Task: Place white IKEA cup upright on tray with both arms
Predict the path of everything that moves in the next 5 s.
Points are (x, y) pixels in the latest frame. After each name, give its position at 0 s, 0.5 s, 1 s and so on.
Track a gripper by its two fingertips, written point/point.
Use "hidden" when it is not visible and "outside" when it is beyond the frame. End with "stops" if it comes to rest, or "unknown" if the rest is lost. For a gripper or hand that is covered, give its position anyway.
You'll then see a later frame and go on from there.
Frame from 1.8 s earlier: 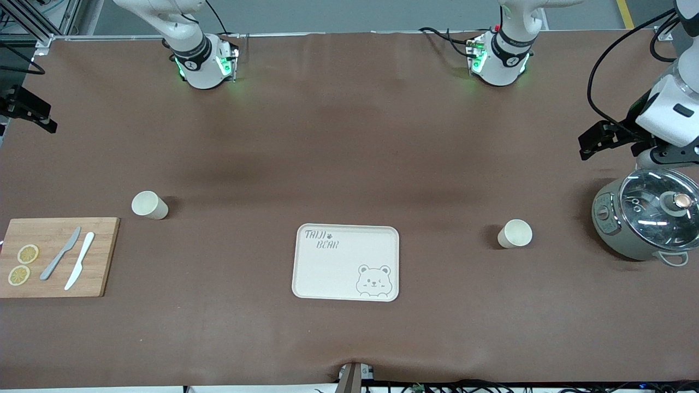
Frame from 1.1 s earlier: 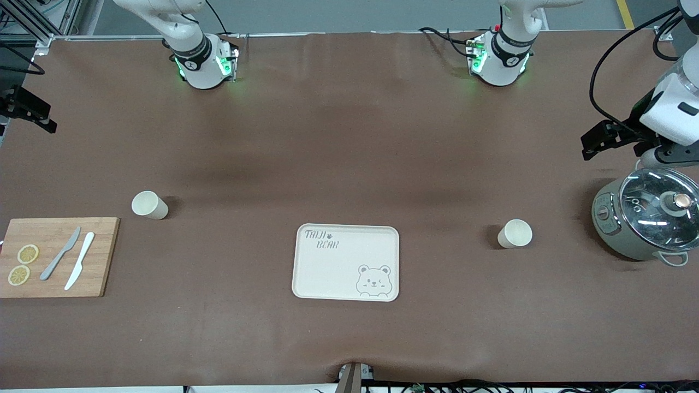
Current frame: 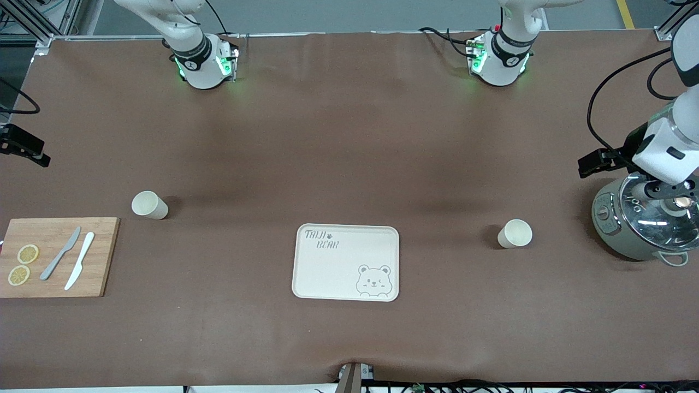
white cup: (514, 234) (514, 234) (514, 234) (514, 234) (514, 234) (514, 234) (513, 234) (494, 238) (443, 239) (405, 245) (388, 246)
robot's left gripper: (582, 174)/(626, 170) (581, 181)/(623, 176) (551, 212)/(588, 209) (529, 227)/(562, 225) (517, 233)/(545, 231) (525, 235)/(537, 233) (523, 234)/(524, 234) (505, 238)/(506, 238) (455, 238)/(456, 238) (412, 241)/(413, 241) (396, 242)/(397, 241)
robot's right gripper: outside/(47, 163) outside/(45, 170) (47, 197)/(85, 195) (87, 219)/(120, 218) (100, 217)/(129, 216) (114, 207)/(142, 207) (121, 203)/(143, 203) (127, 203)/(143, 202) (134, 202)/(137, 202) (132, 203)/(133, 203) (132, 213)/(133, 213)

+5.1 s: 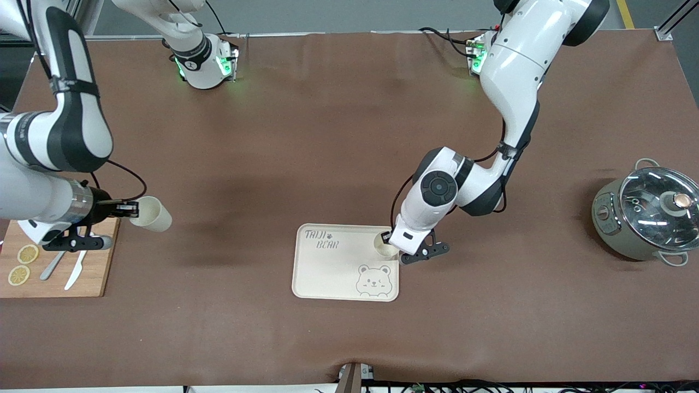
white cup: (151, 214) (223, 225) (287, 234) (306, 234) (318, 235) stops
robot's left gripper: (396, 242)/(397, 242) (397, 261)/(420, 254) (504, 258)/(540, 247) (587, 216)/(631, 209) (577, 208)/(620, 202) (591, 206)/(635, 200) (590, 205)/(634, 200) (588, 205)/(632, 201) (599, 189)/(644, 184) (574, 165)/(621, 164) (574, 159)/(621, 160)
robot's right gripper: (136, 214)/(138, 214) (221, 217)/(223, 218) (278, 230)/(279, 230) (304, 230)/(305, 231) (309, 230)/(310, 231) (301, 232)/(314, 240) (260, 222)/(287, 240) (191, 204)/(220, 223) (99, 183)/(134, 191) (43, 156)/(86, 158) (33, 133)/(80, 132)

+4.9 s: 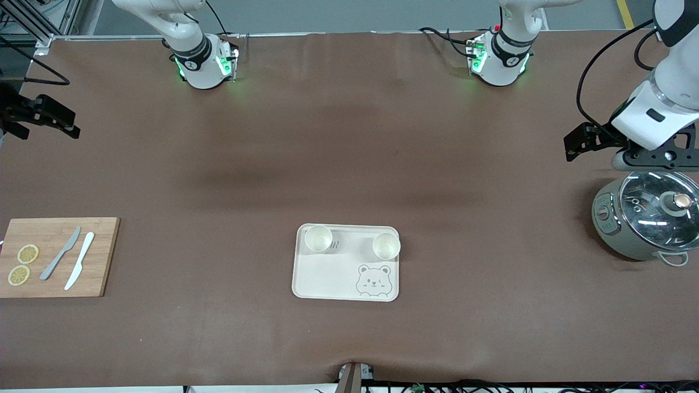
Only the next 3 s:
robot's left gripper: (569, 158)/(615, 159) (583, 161)/(630, 162) (587, 159)/(635, 159) (586, 158)/(634, 159) stops

